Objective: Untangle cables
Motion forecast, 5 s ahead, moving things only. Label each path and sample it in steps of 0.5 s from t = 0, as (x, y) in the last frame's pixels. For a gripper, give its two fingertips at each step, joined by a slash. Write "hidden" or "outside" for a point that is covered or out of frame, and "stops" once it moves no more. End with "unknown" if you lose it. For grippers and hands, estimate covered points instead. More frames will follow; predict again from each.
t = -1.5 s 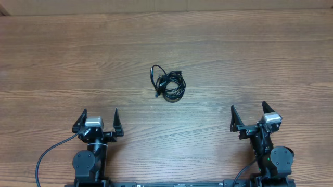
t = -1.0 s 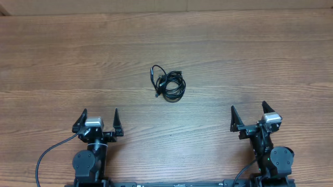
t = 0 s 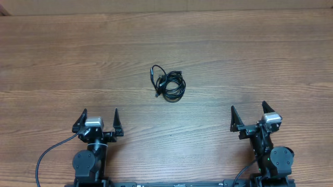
robot's right gripper: (234, 107)/(262, 102) (234, 107)/(262, 102) (234, 107)/(262, 102) (234, 107)/(262, 102) (234, 107)/(262, 102) (234, 107)/(262, 102) (234, 107)/(262, 102) (234, 107)/(262, 102) (234, 107)/(261, 102) (231, 107)/(255, 101) (228, 109)/(251, 103)

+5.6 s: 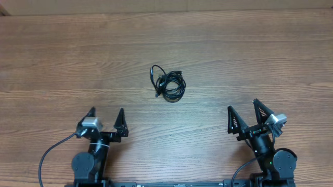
robot's left gripper: (96, 108)/(122, 109) (89, 106)/(119, 110) (95, 92)/(124, 92) (114, 97)/(137, 91) (112, 92)/(137, 85) (113, 101)/(137, 93) (109, 103)/(133, 93) (114, 106)/(138, 96) (121, 101)/(146, 94) (116, 99)/(141, 90) (116, 98)/(141, 89)
robot's right gripper: (231, 106)/(254, 100) (239, 104)/(266, 96) (241, 87)/(272, 82) (211, 71)/(230, 70) (205, 65)/(225, 74) (192, 72)/(213, 81) (177, 85)/(196, 91) (176, 81)/(189, 87) (178, 83)/(190, 89) stops

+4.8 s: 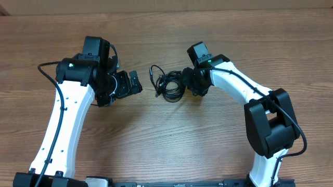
short black cable: (169, 84) (169, 84) (166, 86) (157, 74) (153, 76) (155, 82) (158, 86) (155, 91) stops
long thin black cable: (171, 86) (171, 86) (171, 88) (159, 76) (155, 79) (156, 85) (161, 90) (159, 94) stops
robot's left gripper: (116, 98)/(141, 89) (116, 98)/(141, 89) (116, 98)/(141, 89) (122, 91)/(146, 82) (131, 86)/(143, 81) (120, 93)/(143, 83) (133, 82)/(151, 75) (131, 80)/(149, 74) (140, 78)/(148, 77) (142, 78)/(150, 77) (151, 77)/(152, 77)
robot's right gripper: (180, 85)/(193, 91) (175, 85)/(184, 89) (179, 90)/(179, 90) (164, 64)/(164, 64) (160, 67)/(160, 67) (160, 66)/(160, 66) (168, 74)/(168, 74) (165, 78)/(165, 78) (159, 82)/(159, 82) (158, 83)/(158, 83) (159, 85)/(159, 85)

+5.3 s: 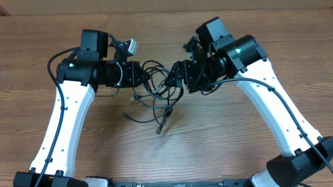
short black cable: (155, 91) (157, 84) (152, 96) (157, 95) (159, 90) (160, 88) (161, 86) (161, 86) (160, 87) (157, 87) (157, 85)
long thin black cable: (159, 95) (158, 94) (154, 104) (158, 104) (160, 101) (160, 101) (161, 101) (160, 102) (160, 102) (157, 103) (155, 103)
robot's left gripper: (148, 76)/(148, 76) (147, 76)/(147, 76) (131, 96)/(131, 96) (138, 92)/(138, 92) (148, 85)/(148, 85) (147, 90)/(147, 90) (134, 94)/(157, 85) (139, 90)/(153, 84) (139, 90)/(149, 86) (139, 86)/(139, 85) (129, 86)/(129, 86)
robot's right gripper: (169, 84)/(189, 87) (169, 79)/(193, 82) (177, 77)/(204, 78) (169, 76)/(192, 80) (162, 85)/(180, 85) (170, 87)/(170, 87) (169, 72)/(169, 72) (157, 78)/(157, 78) (162, 76)/(162, 76) (168, 73)/(168, 73) (189, 66)/(190, 66)

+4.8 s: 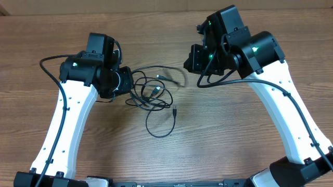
short black cable: (156, 86) (159, 83) (160, 86) (160, 86) (160, 88) (164, 82) (175, 65) (174, 61) (159, 75) stops
long thin black cable: (154, 103) (158, 102) (160, 102) (161, 102) (163, 103) (167, 103) (173, 100) (177, 98) stops
robot's left gripper: (129, 87)/(129, 87) (143, 77)/(143, 77) (145, 77)/(146, 77) (147, 79)/(147, 79) (145, 82)/(148, 78) (140, 85)/(149, 74) (137, 86)/(150, 76) (136, 68)/(138, 51) (136, 44)/(133, 26) (131, 39)/(133, 23) (134, 49)/(129, 16)
robot's right gripper: (187, 66)/(187, 66) (179, 72)/(195, 73) (149, 104)/(164, 94) (155, 99)/(166, 90) (160, 91)/(160, 91) (152, 65)/(152, 65) (183, 15)/(183, 15) (172, 26)/(172, 26) (148, 42)/(148, 42) (149, 41)/(149, 41) (145, 40)/(145, 40)

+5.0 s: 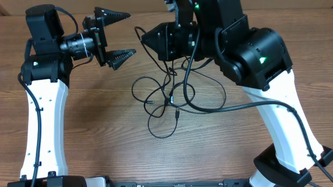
short black cable: (158, 74) (149, 82) (141, 83) (138, 73) (135, 61) (130, 46) (93, 26) (76, 53) (66, 62) (53, 70) (53, 68)
robot's left gripper: (134, 49)/(129, 16) (134, 48)/(127, 17) (132, 38)/(129, 29) (128, 29)/(128, 28) outside outside outside (60, 31)/(60, 31) (64, 67)/(73, 63) (71, 78)/(94, 66) (60, 95)/(79, 81)
robot's right gripper: (145, 40)/(145, 40) (136, 44)/(136, 44) (122, 51)/(122, 51) (128, 50)/(140, 47) (188, 41)/(216, 45) (195, 47)/(222, 52) (194, 64)/(220, 69) (193, 77)/(218, 81) (193, 78)/(218, 81) (191, 79)/(218, 81) (190, 80)/(217, 82)

